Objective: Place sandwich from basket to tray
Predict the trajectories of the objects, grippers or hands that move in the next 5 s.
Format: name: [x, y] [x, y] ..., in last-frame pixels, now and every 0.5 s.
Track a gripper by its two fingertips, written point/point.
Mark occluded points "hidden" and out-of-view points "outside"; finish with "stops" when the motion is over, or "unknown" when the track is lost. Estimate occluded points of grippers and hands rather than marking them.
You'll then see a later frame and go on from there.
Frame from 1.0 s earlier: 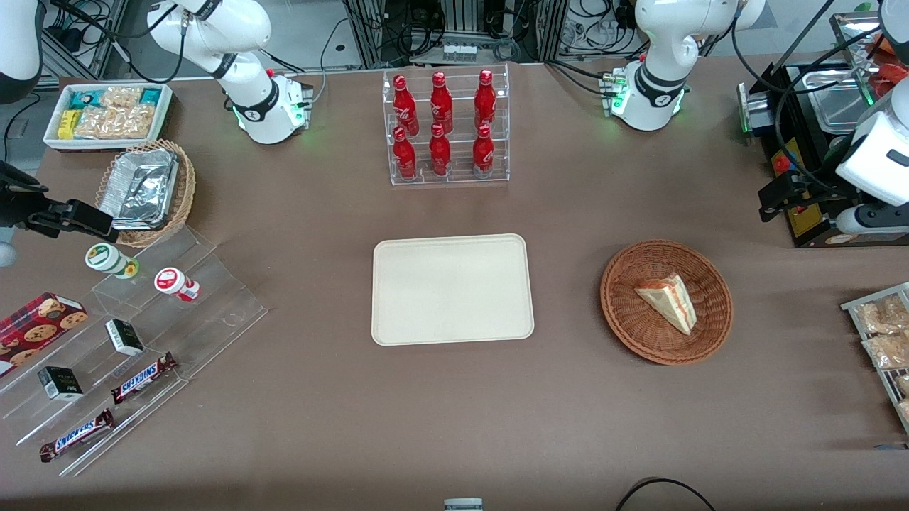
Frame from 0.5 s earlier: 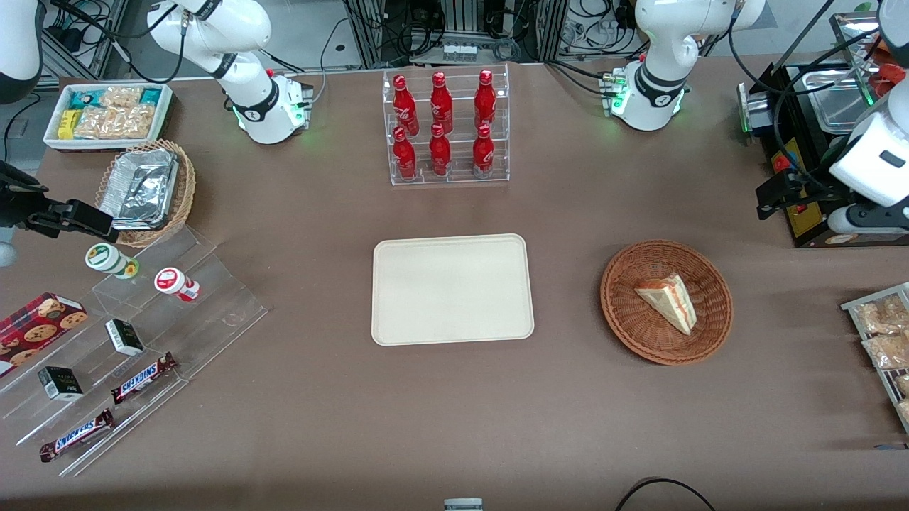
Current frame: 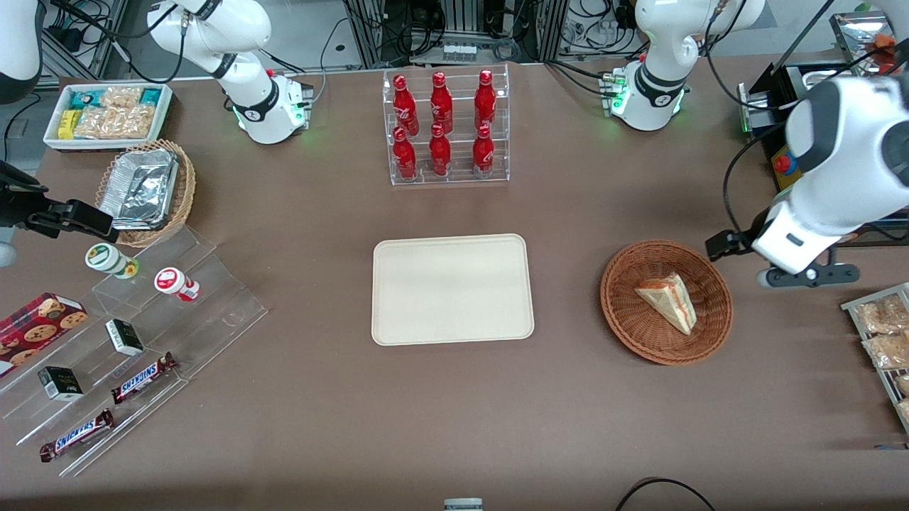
triangular sandwich: [669, 302] [669, 302] [669, 302] [669, 302] [669, 297] [645, 276] [539, 273] [470, 273] [451, 279] stops
gripper: [714, 256]/[763, 252] [680, 283]/[715, 265] [668, 287]/[700, 268] [659, 297]/[687, 279] [671, 289]/[681, 282] [648, 256]/[656, 253] [531, 242]/[539, 242] [464, 252]/[470, 252] [448, 265]/[454, 265] [447, 268]/[459, 269] [431, 269]/[470, 270]

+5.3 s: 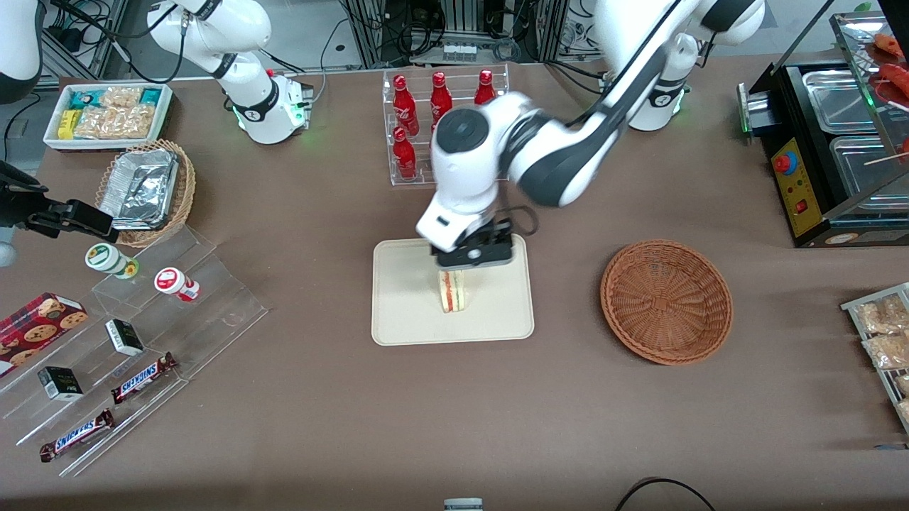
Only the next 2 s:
gripper: [453, 261]/[497, 255] [556, 246]/[607, 235] [661, 220]/[716, 215] [714, 191]/[769, 193] [738, 192]/[795, 193]

